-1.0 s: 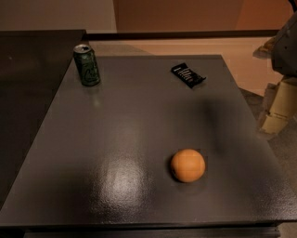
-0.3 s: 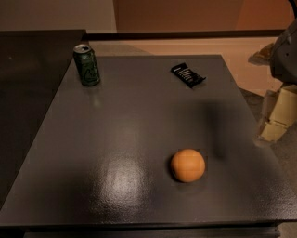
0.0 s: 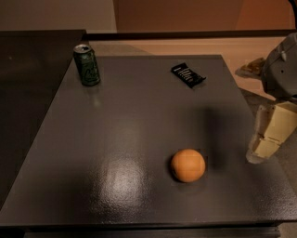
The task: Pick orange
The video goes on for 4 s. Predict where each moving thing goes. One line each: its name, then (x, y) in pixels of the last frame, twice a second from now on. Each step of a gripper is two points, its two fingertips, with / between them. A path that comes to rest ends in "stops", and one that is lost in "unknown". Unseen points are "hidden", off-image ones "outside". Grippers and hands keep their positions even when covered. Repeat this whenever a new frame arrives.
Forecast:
orange: (188, 165) (188, 165) (188, 165) (188, 165) (188, 165) (187, 164) (186, 159) (188, 133) (193, 100)
robot gripper: (236, 73)/(252, 161) (211, 92)/(233, 184) (191, 110)/(217, 199) (184, 122)/(209, 202) (177, 133)/(201, 205) (176, 146)/(188, 186) (175, 141)/(185, 177) (176, 116)/(186, 152) (181, 84)/(191, 121)

